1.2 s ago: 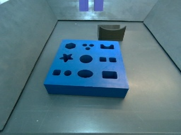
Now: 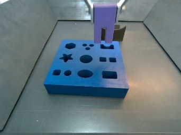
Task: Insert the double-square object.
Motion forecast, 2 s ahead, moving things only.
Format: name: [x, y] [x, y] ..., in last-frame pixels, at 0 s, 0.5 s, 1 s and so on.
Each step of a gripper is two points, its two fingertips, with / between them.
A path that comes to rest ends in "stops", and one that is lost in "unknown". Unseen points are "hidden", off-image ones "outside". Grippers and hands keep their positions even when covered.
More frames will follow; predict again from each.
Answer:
purple double-square peg: [105, 23] [104, 34] [107, 41] [110, 48] [109, 57]
robot gripper: [92, 23]/[117, 23] [92, 36]/[115, 36] [96, 42]/[118, 43] [99, 49]/[120, 49] [100, 58]/[119, 58]

